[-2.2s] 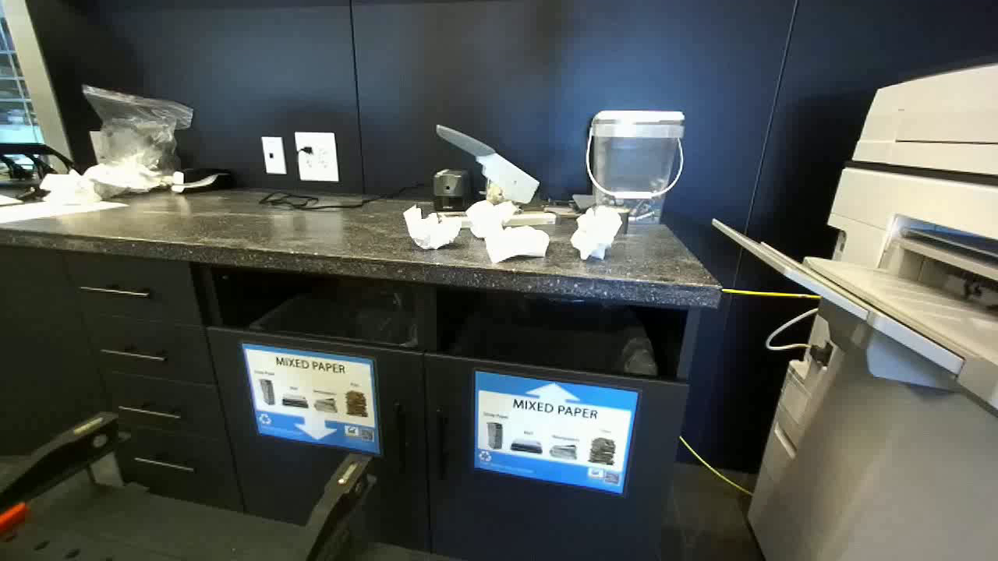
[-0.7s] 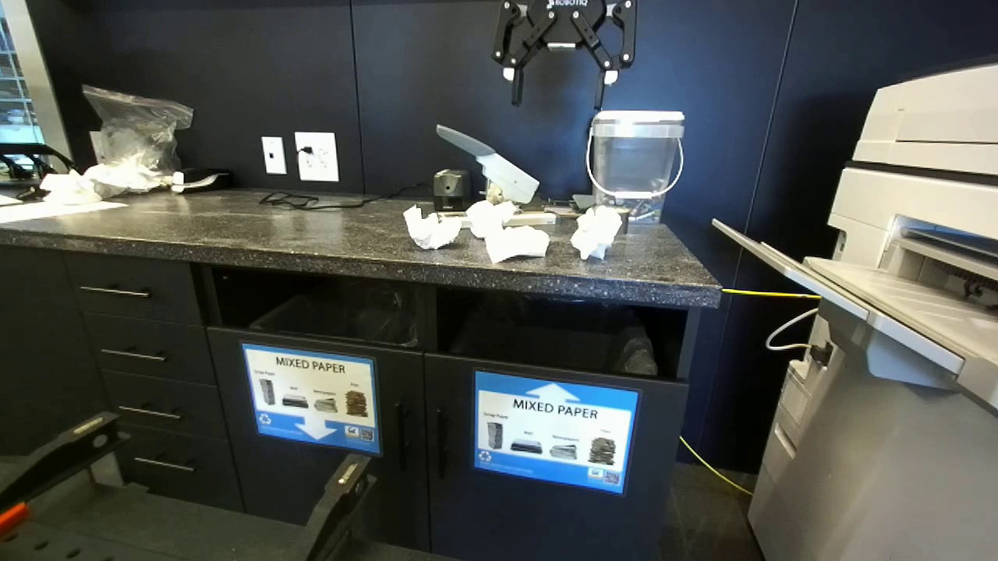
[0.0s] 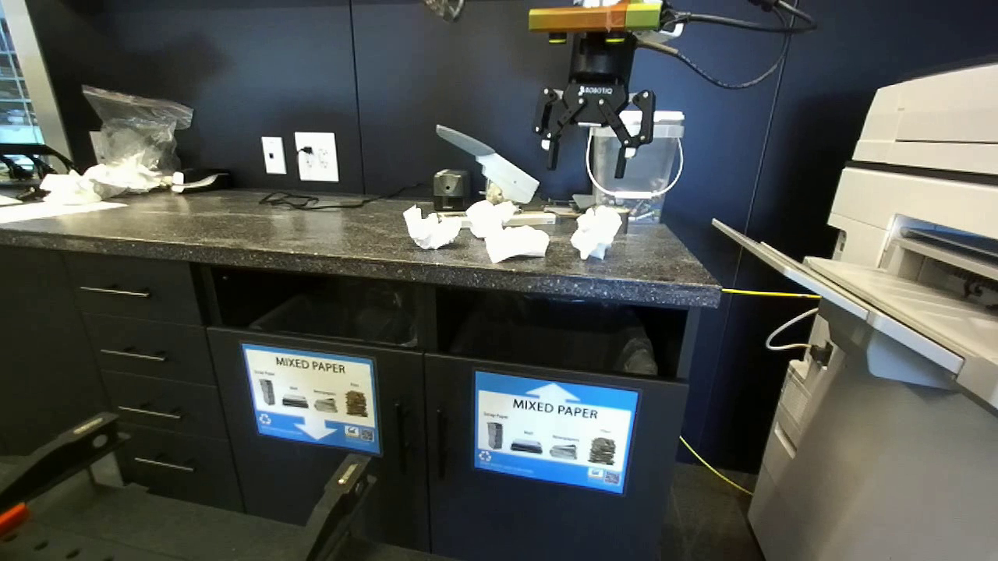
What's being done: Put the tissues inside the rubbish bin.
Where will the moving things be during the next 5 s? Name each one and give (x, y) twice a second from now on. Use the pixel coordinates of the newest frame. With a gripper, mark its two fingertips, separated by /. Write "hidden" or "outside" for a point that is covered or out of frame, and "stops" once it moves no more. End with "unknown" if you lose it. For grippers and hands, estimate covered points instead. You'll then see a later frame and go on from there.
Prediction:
crumpled white tissue: (596, 232) (596, 232) (596, 232) (596, 232) (596, 233) (596, 235) (595, 233) (585, 233) (572, 235) (558, 233) (539, 246)
gripper: (621, 177)/(558, 171) (636, 198)/(580, 191) (637, 207)/(587, 198) (625, 226)/(580, 215) (620, 251)/(577, 239) (609, 257)/(582, 250) (595, 254)/(590, 253) (584, 257)/(580, 256) (572, 258)/(567, 258) (560, 257)/(555, 257) (541, 271)/(535, 271)

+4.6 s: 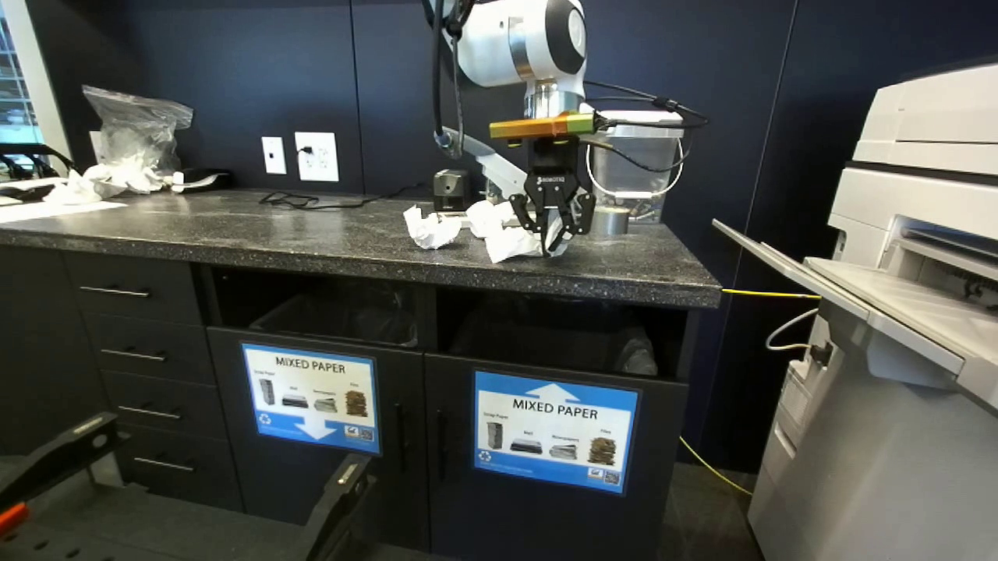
crumpled white tissue: (555, 232) (535, 250) (490, 270) (456, 298) (449, 330) hidden hidden hidden hidden hidden hidden
gripper: (556, 257)/(551, 257) (535, 277)/(530, 276) (493, 299)/(488, 298) (448, 311)/(443, 310) (463, 360)/(458, 359) (487, 376)/(483, 374) (511, 357)/(507, 356) (520, 351)/(516, 349) (526, 356)/(512, 351) (529, 357)/(493, 343) (536, 355)/(492, 341)

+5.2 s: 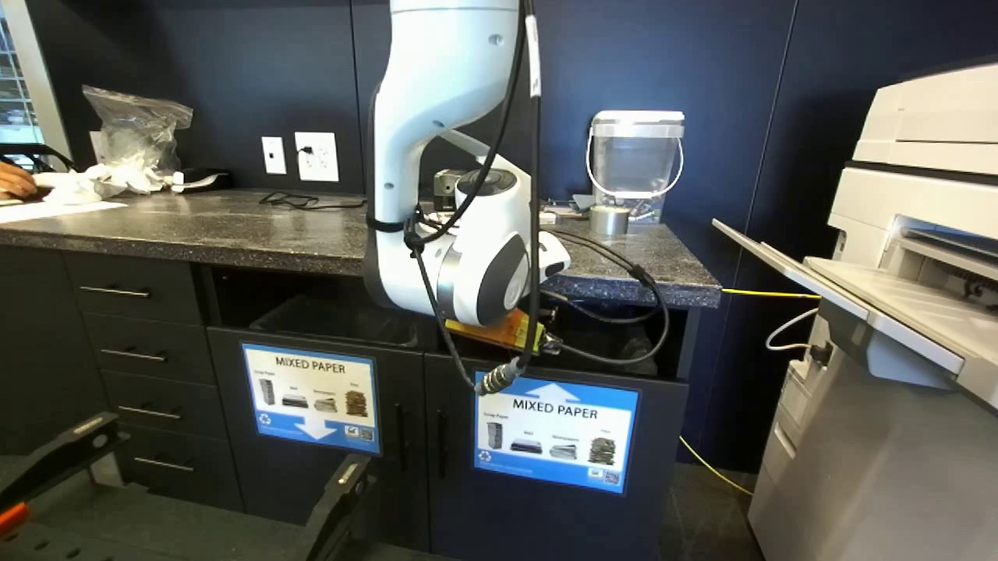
gripper: (544, 343)/(498, 332) (527, 318)/(474, 310) (532, 252)/(472, 245) (534, 174)/(478, 169) (480, 170)/(434, 166) (441, 185)/(414, 176) (429, 216)/(414, 205) (441, 238)/(428, 229) (454, 247)/(443, 237) (457, 250)/(448, 242) (454, 249)/(451, 247)

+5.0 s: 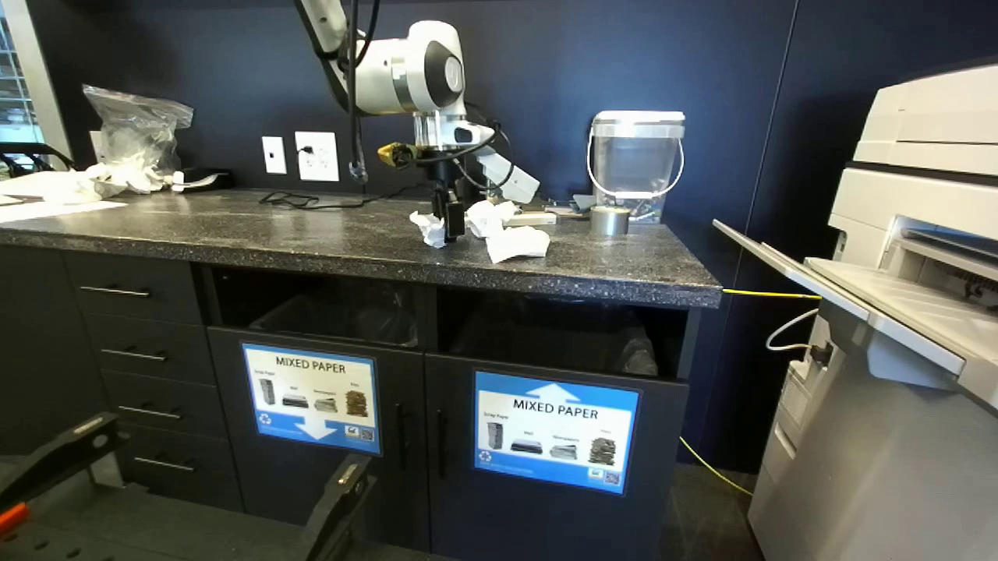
crumpled white tissue: (434, 229) (431, 232) (434, 232) (432, 237) (433, 245) (433, 254) (432, 260) (436, 304) (443, 337) (457, 351) hidden
gripper: (454, 249)/(451, 247) (453, 253)/(450, 252) (457, 254)/(451, 253) (452, 257)/(446, 256) (452, 267)/(444, 267) (456, 272)/(448, 272) (455, 274)/(447, 274) (455, 312)/(448, 311) (464, 342)/(456, 341) (474, 353)/(466, 352) (503, 341)/(495, 341)

